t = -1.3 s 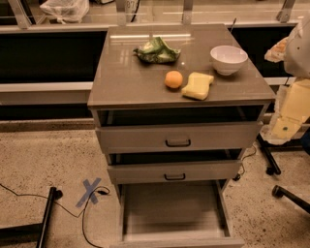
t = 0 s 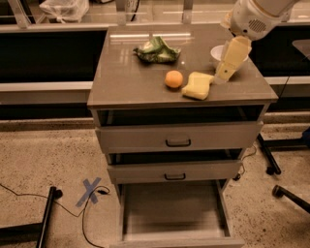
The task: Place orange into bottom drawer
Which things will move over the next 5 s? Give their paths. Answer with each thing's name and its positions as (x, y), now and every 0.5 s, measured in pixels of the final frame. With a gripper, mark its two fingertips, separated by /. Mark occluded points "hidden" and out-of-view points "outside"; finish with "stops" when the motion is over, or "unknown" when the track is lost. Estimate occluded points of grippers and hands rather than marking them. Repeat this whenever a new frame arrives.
orange: (174, 79) (174, 79) (174, 79) (174, 79) (174, 79) (172, 77) (174, 65) (195, 44) (208, 54) (218, 80) (228, 105)
robot gripper: (218, 82)/(215, 68) (198, 80)/(195, 66) (183, 84)/(182, 69) (172, 89)/(173, 72) (166, 92)/(169, 75) (165, 87)/(168, 73) (168, 75)/(170, 61) (188, 58)/(188, 39) (201, 68)/(201, 47) (210, 93)/(211, 71) (219, 117)/(220, 95)

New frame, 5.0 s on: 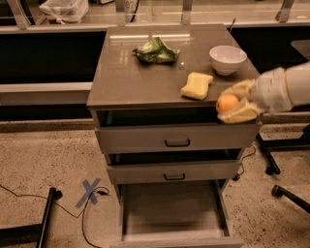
orange: (228, 105) (227, 128) (222, 151) (216, 173) (212, 181) (207, 186) (204, 194) (202, 201) (198, 208) (193, 212) (191, 216)
robot gripper: (219, 117)/(220, 95) (219, 138)/(220, 118) (215, 161)/(215, 143) (210, 183)/(209, 165) (207, 191)/(205, 174) (203, 196)/(201, 179) (201, 203)/(198, 187) (198, 210)/(196, 195) (195, 216)/(193, 201) (190, 220)/(189, 205) (187, 224)/(187, 208)

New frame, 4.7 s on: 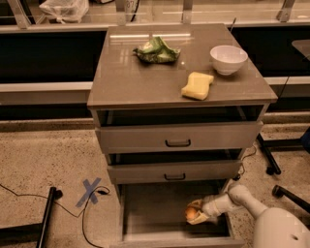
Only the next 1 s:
orange: (192, 213) (190, 216) (186, 219)
robot gripper: (188, 221)/(187, 206) (187, 225)/(186, 208) (184, 228)/(183, 206)

